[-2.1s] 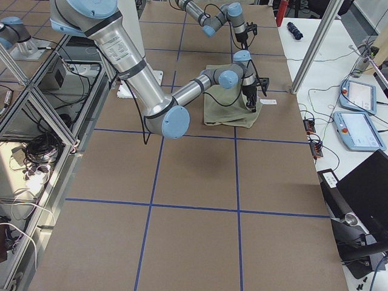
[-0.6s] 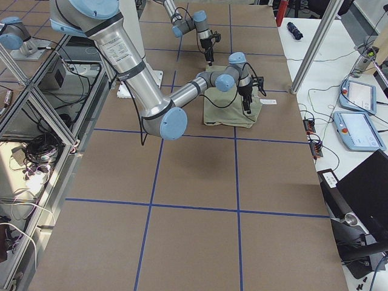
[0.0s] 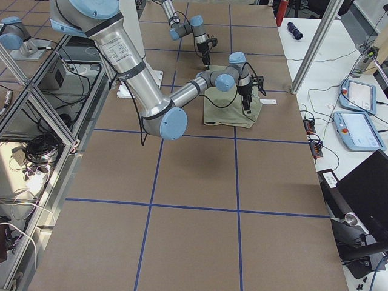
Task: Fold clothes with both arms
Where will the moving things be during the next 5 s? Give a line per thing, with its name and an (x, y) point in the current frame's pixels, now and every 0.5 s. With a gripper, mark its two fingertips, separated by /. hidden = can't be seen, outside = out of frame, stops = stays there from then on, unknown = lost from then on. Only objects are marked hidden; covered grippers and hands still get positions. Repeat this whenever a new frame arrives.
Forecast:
olive green shirt: (231, 98) (231, 98) (232, 89) (234, 79) (241, 73) (244, 73) stops
robot's left gripper: (209, 67)/(208, 70) (209, 69)/(209, 69) (214, 63)/(214, 63) (241, 48)/(241, 48) (260, 48)/(260, 48) (261, 45)/(260, 49) (256, 40)/(253, 47) (255, 41)/(251, 47) stops
robot's right gripper: (250, 103)/(249, 113) (251, 103)/(249, 113) (251, 103)/(249, 113) (250, 103)/(249, 113) (250, 102)/(249, 112) (249, 95)/(247, 105) (244, 84)/(241, 92) (235, 88)/(232, 94) (231, 90)/(229, 95) (230, 92)/(229, 95) (228, 90)/(228, 90)

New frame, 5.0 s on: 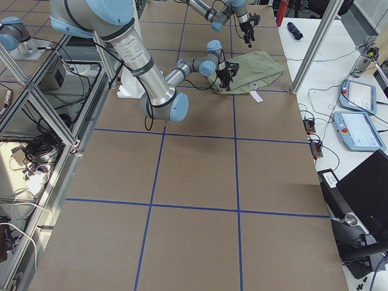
olive green shirt: (247, 73) (247, 73) (247, 73) (247, 73) (247, 73) (247, 73) (244, 74) (241, 74) (235, 76) (224, 81) (222, 82)
robot's right gripper: (228, 90)/(228, 90) (226, 91)/(226, 91) (228, 91)/(226, 95) (228, 92)/(227, 96) (228, 91)/(227, 95) (228, 92)/(227, 95) (227, 93)/(227, 93) (223, 89)/(223, 89) (197, 84)/(197, 84) (188, 86)/(188, 86) (197, 82)/(195, 89)

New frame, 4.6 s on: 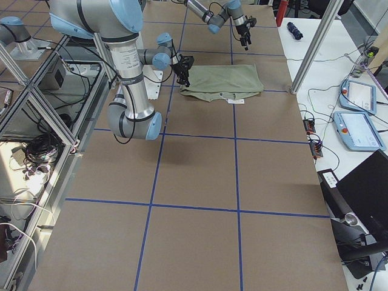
robot's right gripper: (189, 86)/(188, 87) (199, 81)/(198, 88) (200, 79)/(202, 87) (196, 85)/(199, 89) (192, 86)/(195, 90) (190, 88)/(192, 91) (191, 89)/(191, 90) (191, 91)/(191, 91) (189, 96)/(189, 96) (186, 97)/(186, 98) (202, 89)/(203, 96)

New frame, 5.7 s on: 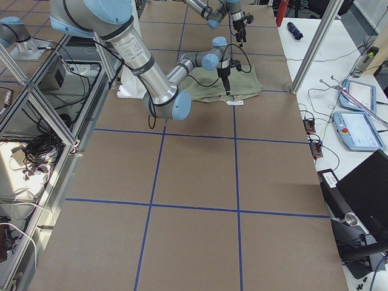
robot's right gripper: (225, 87)/(228, 95) (224, 92)/(227, 99) (225, 95)/(229, 102) (232, 104)/(236, 110) (236, 101)/(240, 108) (238, 95)/(242, 104) (244, 93)/(248, 102) (246, 93)/(248, 102) (245, 86)/(247, 94) (242, 88)/(245, 95) (243, 93)/(247, 99)

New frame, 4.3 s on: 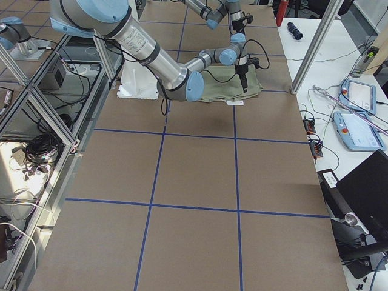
robot's left gripper: (243, 45)/(240, 49) (243, 45)/(240, 49) (243, 45)/(240, 49) (243, 44)/(240, 48) (233, 39)/(232, 42) (211, 44)/(212, 45) (192, 56)/(195, 58) (185, 63)/(188, 65) (180, 65)/(182, 68) stops
robot's right gripper: (242, 86)/(245, 93) (242, 92)/(246, 98) (250, 94)/(254, 100) (258, 93)/(261, 100) (244, 82)/(245, 92) (219, 77)/(217, 90) (204, 77)/(198, 89) (201, 78)/(196, 90) stops

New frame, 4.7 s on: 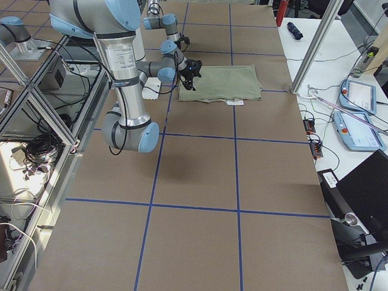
robot's right gripper: (200, 78)/(195, 90) (200, 78)/(195, 90) (200, 78)/(195, 90) (200, 77)/(195, 90) (199, 78)/(193, 90) (194, 81)/(187, 92) (191, 87)/(184, 97) (190, 89)/(183, 99) (189, 90)/(182, 99) (188, 91)/(183, 98) (187, 93)/(186, 94)

